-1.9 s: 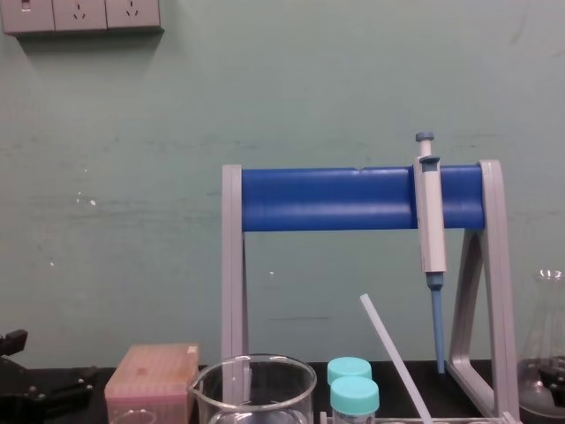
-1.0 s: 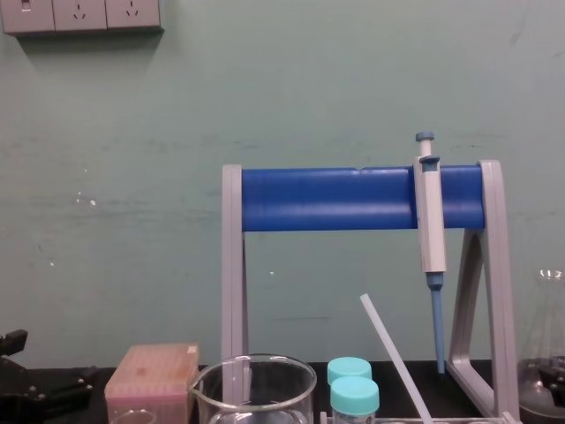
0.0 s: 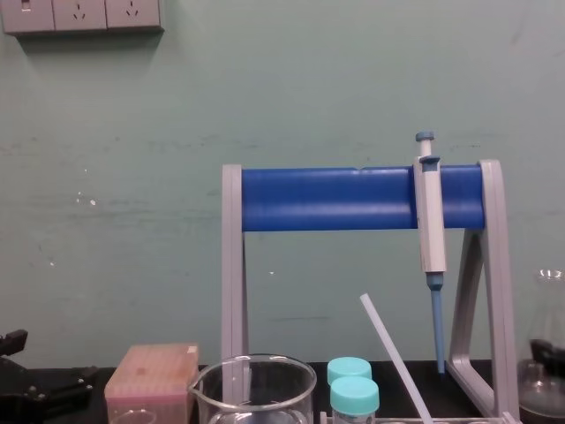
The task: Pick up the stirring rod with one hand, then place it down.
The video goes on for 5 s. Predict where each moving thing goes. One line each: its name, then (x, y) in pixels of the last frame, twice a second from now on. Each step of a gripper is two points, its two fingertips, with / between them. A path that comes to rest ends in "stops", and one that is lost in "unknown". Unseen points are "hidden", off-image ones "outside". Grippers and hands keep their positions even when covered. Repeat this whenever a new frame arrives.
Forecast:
white stirring rod: (423, 410) (423, 410) (423, 410) (423, 410) (423, 410) (423, 410) (423, 410) (420, 393) (429, 347) (470, 243) (503, 176)
right black gripper: (546, 362)/(533, 349) (430, 271)/(483, 265) (373, 322)/(422, 305) (343, 341)/(392, 320) (336, 351)/(383, 327) (343, 346)/(375, 329) (355, 342)/(370, 333) (363, 322)/(370, 316) (383, 269)/(390, 263) (437, 160)/(444, 154) (477, 93)/(484, 88)

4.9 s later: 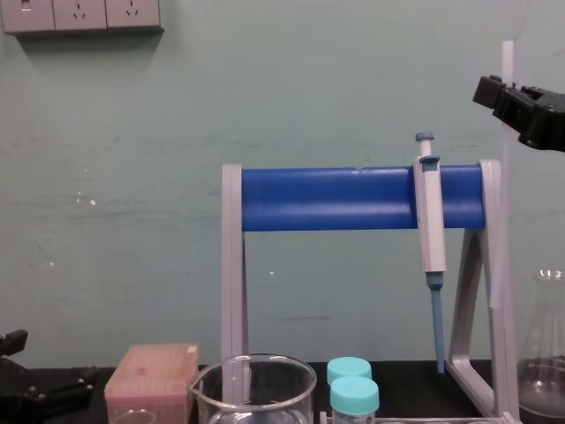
white stirring rod: (503, 174) (503, 182) (500, 190) (495, 195) (496, 197) (497, 200) (487, 224) (472, 260) (454, 296) (438, 327) (432, 368)
right black gripper: (478, 91)/(485, 87) (476, 99)/(484, 94) (472, 107)/(479, 103) (467, 112)/(474, 108) (468, 114)/(475, 110) (469, 117)/(476, 113) (456, 140)/(463, 135) (437, 176)/(444, 171) (416, 213)/(423, 208) (398, 244)/(405, 238) (389, 288)/(396, 282)

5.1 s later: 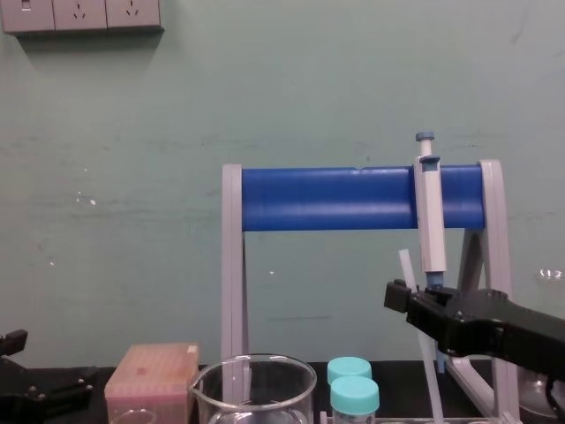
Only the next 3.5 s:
white stirring rod: (431, 376) (428, 390) (425, 397) (423, 405) (421, 410) stops
right black gripper: (388, 297)/(395, 291) (383, 309)/(390, 303) (374, 312)/(395, 300) (365, 315)/(399, 298) (367, 318)/(412, 298) (443, 334)/(466, 317) (544, 358)/(531, 346) (553, 371)/(541, 359)

